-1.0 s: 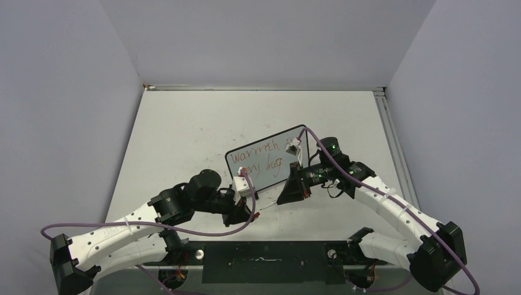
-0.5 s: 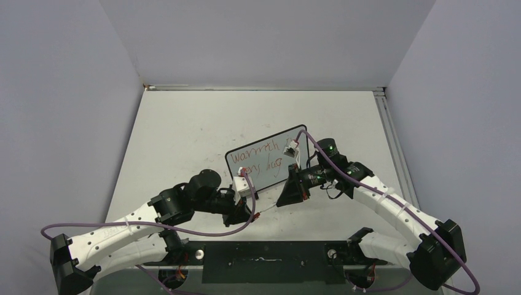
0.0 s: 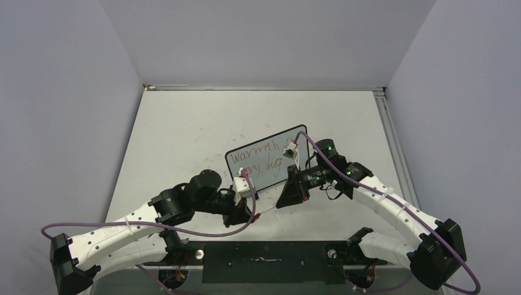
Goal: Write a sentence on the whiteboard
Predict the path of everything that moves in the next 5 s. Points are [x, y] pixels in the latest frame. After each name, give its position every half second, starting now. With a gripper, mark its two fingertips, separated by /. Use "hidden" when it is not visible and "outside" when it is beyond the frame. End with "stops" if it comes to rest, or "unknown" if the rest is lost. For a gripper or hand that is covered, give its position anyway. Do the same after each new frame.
white marker pen: [277, 206] [276, 207] [274, 211] [270, 217] [268, 217] [272, 209] [273, 193] stops
red marker cap: [256, 217] [256, 218] [256, 221] [252, 226] [250, 226] [253, 214] [253, 197] stops
robot's left gripper: [254, 217]/[254, 219] [254, 218]/[254, 219] [254, 220]/[254, 222] [251, 224]/[251, 226] [250, 222]/[251, 228] [244, 201]/[251, 216] [244, 190]/[253, 198] [249, 190]/[252, 194] stops
robot's right gripper: [277, 206]/[277, 204] [276, 208]/[276, 206] [271, 213]/[271, 211] [264, 220]/[264, 219] [261, 224]/[261, 222] [265, 219]/[265, 217] [269, 196]/[269, 194] stops

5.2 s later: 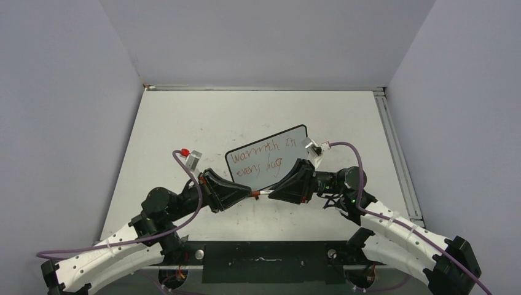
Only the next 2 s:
white marker pen: [274, 192] [272, 200] [271, 194] [277, 200] [286, 210]
red marker cap: [254, 194] [253, 192] [254, 185] [262, 191] [274, 199]
robot's left gripper: [253, 190]/[253, 191] [254, 185]/[254, 186] [253, 191]/[256, 196] [224, 172]/[242, 180] [190, 161]/[213, 158]
robot's right gripper: [268, 195]/[267, 193] [265, 201]/[264, 199] [264, 197]/[264, 195] [272, 204]/[274, 202] [281, 208]/[291, 203]

